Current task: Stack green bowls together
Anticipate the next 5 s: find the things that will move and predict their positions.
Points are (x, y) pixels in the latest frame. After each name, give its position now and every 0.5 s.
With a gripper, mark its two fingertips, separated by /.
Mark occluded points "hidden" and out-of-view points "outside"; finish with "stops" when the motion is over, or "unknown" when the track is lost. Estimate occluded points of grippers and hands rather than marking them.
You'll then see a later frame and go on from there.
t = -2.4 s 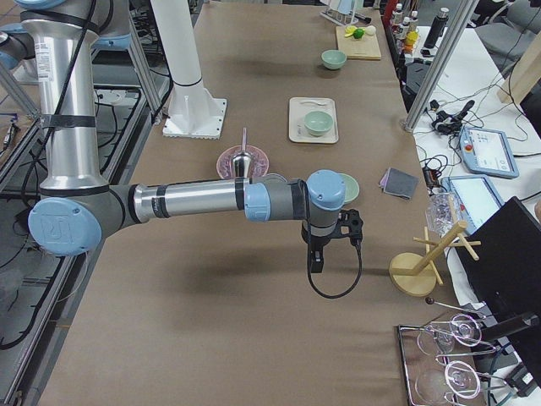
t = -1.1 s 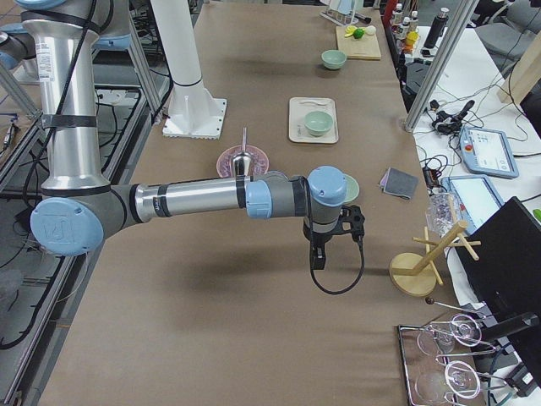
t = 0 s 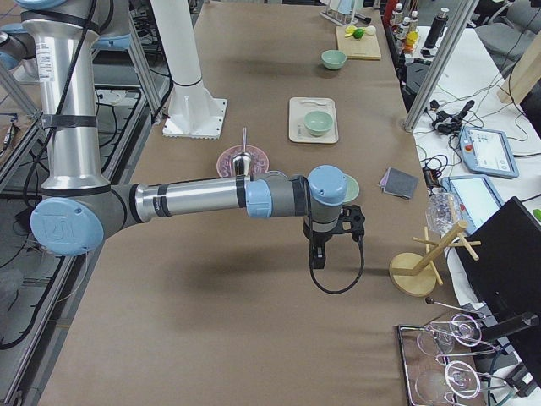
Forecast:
green bowl: (334, 59) (334, 59) (334, 59) (334, 59) (334, 59) (334, 59) (334, 59) (334, 59) (334, 58) (339, 49) (344, 40)
robot's left gripper: outside outside outside outside outside outside outside/(323, 5) (331, 32)/(332, 39) (329, 50)/(330, 57) (328, 55)/(328, 55) (338, 37)/(338, 37)
robot's right gripper: (314, 235)/(316, 264) (314, 235)/(316, 264) (314, 235)/(316, 264) (314, 234)/(317, 263) (314, 229)/(317, 258) (315, 228)/(319, 256) (320, 222)/(323, 249) (324, 219)/(326, 245) (326, 216)/(328, 241) (328, 213)/(331, 238) (340, 206)/(343, 230)

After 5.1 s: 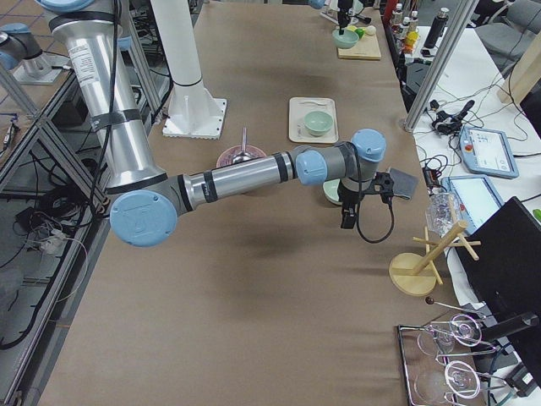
green bowl: (345, 39) (349, 32) (350, 30) (343, 36) (335, 57) (326, 80) (321, 99) (318, 114) (318, 116) stops
green bowl: (341, 189) (341, 189) (341, 189) (341, 189) (349, 180) (357, 171) (361, 169) stops
robot's left gripper: (339, 35)/(339, 35) (343, 26)/(344, 27) (343, 25)/(343, 25) (334, 33)/(334, 33) (328, 47)/(329, 47) (318, 73)/(319, 74) (315, 98)/(315, 99) (311, 108)/(311, 108) (311, 110)/(311, 110) (312, 110)/(312, 111) (313, 110)/(315, 112)
robot's right gripper: (342, 203)/(344, 227) (345, 192)/(347, 213) (342, 196)/(344, 216) (339, 202)/(340, 212) (342, 198)/(342, 199) (353, 186)/(353, 187) (359, 183)/(359, 184) stops

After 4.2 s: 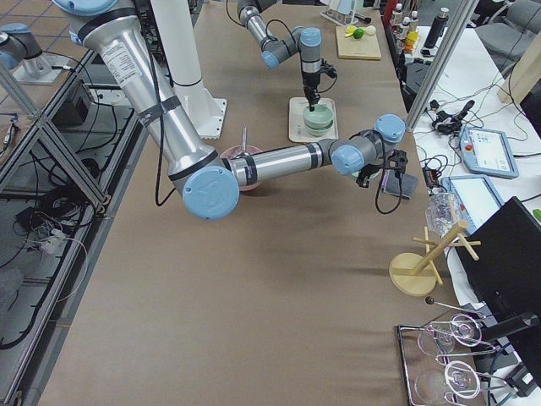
green bowl: (363, 167) (363, 167) (363, 161) (361, 141) (349, 127) (332, 117) (321, 111) (320, 114) (319, 116) stops
robot's left gripper: (311, 110)/(312, 111) (312, 110)/(313, 111) (314, 107)/(318, 111) (327, 68)/(333, 75) (332, 25)/(335, 32) (333, 19)/(337, 25) (334, 19)/(337, 26) (334, 20)/(338, 26) (334, 20)/(338, 26) (336, 15)/(340, 21) outside/(341, 3)
robot's right gripper: (359, 182)/(359, 183) (359, 182)/(359, 183) (359, 180)/(359, 181) (361, 160)/(361, 161) (347, 126)/(347, 127) (327, 117)/(327, 118) (320, 122)/(320, 122) (319, 125)/(319, 125) (320, 121)/(320, 126) (334, 115)/(333, 131) (344, 145)/(347, 165)

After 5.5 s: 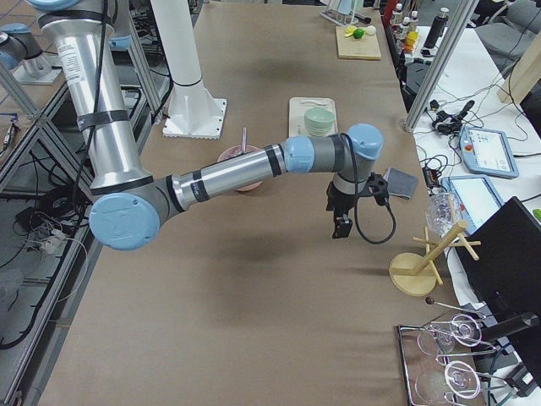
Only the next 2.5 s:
robot's right gripper: (329, 212)/(335, 237) (301, 254)/(302, 282) (296, 256)/(297, 285) (298, 255)/(298, 285) (300, 266)/(302, 295) (302, 266)/(304, 296)

